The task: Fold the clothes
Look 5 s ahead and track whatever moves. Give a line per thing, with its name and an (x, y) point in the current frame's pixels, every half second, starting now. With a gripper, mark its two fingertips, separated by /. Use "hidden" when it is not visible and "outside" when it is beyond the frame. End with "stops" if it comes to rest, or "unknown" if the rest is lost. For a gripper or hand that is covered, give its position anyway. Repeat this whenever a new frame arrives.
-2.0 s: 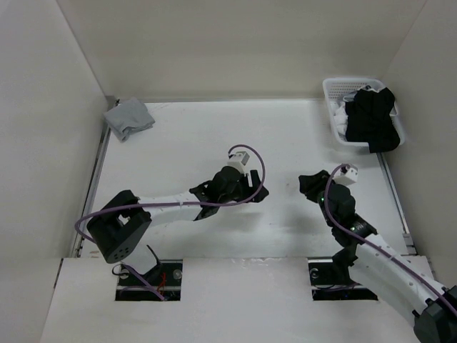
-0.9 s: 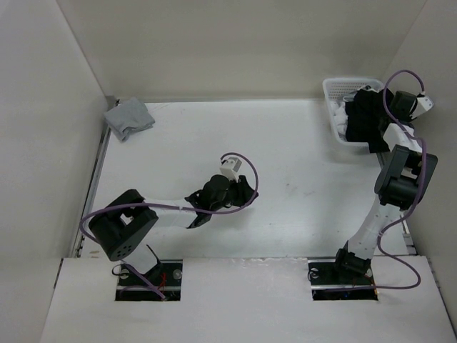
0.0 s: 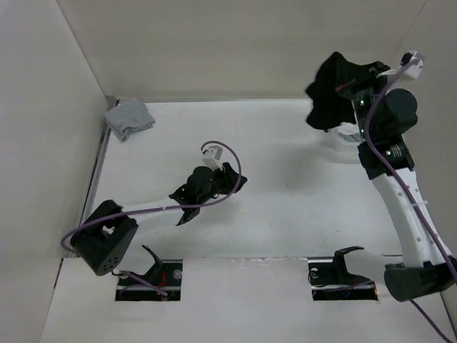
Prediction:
black tank top: (332, 91) (269, 177) (241, 214) (241, 214) (239, 205) (237, 161) (233, 122) (217, 170) (225, 162) stops
robot's left gripper: (239, 177)/(246, 177) (185, 170)/(192, 166) (218, 202)/(227, 202) (219, 210)/(224, 210) (218, 206)/(221, 206) (225, 144)/(227, 143) (188, 60)/(189, 59) (182, 90)/(184, 89) (199, 122)/(209, 117) (167, 164)/(175, 159) (159, 183)/(168, 177)
robot's right gripper: (342, 59)/(342, 59) (285, 151)/(288, 153) (278, 192)/(280, 192) (252, 210)/(259, 209) (247, 206)/(247, 206) (270, 157)/(270, 157) (302, 135)/(302, 135) (280, 143)/(280, 143) (272, 146)/(277, 149) (262, 200)/(262, 200) (259, 205)/(259, 205)

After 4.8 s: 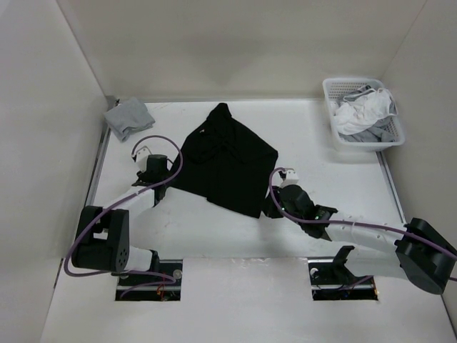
black tank top: (225, 162) (226, 164) (226, 166) (226, 166) (226, 167) (226, 167) (231, 180) (235, 186) (238, 156) (239, 136) (236, 149)
robot's left gripper: (159, 183)/(168, 177) (164, 179)/(166, 178) (172, 189)/(173, 188) (174, 193)/(175, 192) (175, 194)/(177, 193) (176, 193)/(177, 192) (139, 134)/(140, 134) (130, 88)/(131, 87) (162, 78)/(163, 76) (139, 68)/(140, 66) (170, 190)/(171, 189)
robot's right gripper: (259, 205)/(259, 205) (256, 204)/(259, 204) (262, 215)/(268, 215) (268, 215)/(275, 216) (266, 216)/(272, 217) (268, 213)/(268, 213) (311, 152)/(311, 152) (339, 90)/(339, 90) (303, 61)/(303, 61) (332, 84)/(332, 84) (279, 220)/(279, 220)

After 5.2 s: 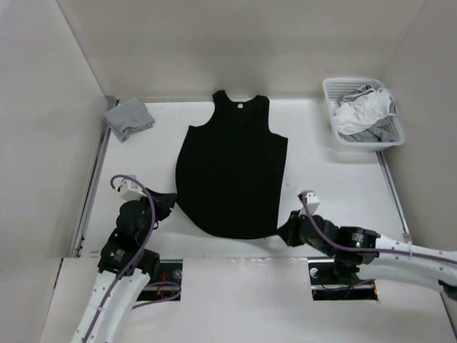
black tank top: (233, 170) (235, 162) (238, 138) (239, 133) (239, 133) (232, 137) (227, 140) (227, 141) (229, 157) (231, 194) (231, 191)
robot's left gripper: (174, 194)/(175, 194) (176, 162)/(177, 161) (182, 92)/(191, 83) (180, 156)/(186, 149) (181, 152)/(183, 149) (174, 164)/(175, 163) (172, 169)/(173, 168) (172, 170)/(173, 168) (157, 150)/(158, 149) (151, 157)/(152, 156) (170, 147)/(171, 146)
robot's right gripper: (276, 230)/(276, 230) (293, 173)/(293, 173) (292, 88)/(298, 92) (280, 149)/(280, 149) (284, 165)/(290, 168) (283, 168)/(289, 172) (281, 168)/(284, 171) (281, 167)/(281, 167) (294, 160)/(294, 160) (310, 160)/(310, 160) (287, 143)/(287, 143)

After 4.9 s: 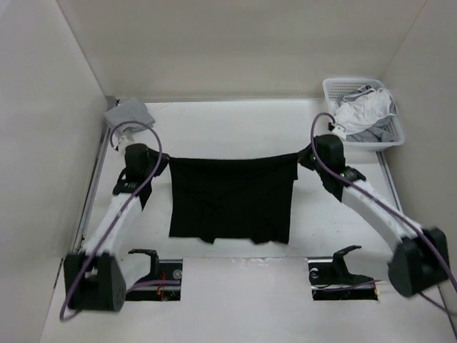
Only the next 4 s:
black tank top: (232, 198) (227, 169) (224, 179) (221, 187) (220, 190) (229, 191) (238, 191) (234, 190) (232, 189)
robot's left gripper: (166, 156)/(167, 154) (170, 130)/(171, 129) (156, 173)/(156, 172) (149, 195)/(150, 191) (168, 186)/(171, 182) (199, 177)/(204, 175) (204, 173)/(209, 170) (172, 166)/(178, 161) (185, 179)/(194, 173)
robot's right gripper: (298, 152)/(298, 152) (288, 135)/(288, 135) (289, 179)/(289, 179) (278, 209)/(281, 211) (271, 200)/(274, 201) (283, 192)/(283, 192) (266, 176)/(266, 176) (206, 186)/(215, 184) (286, 178)/(286, 178)

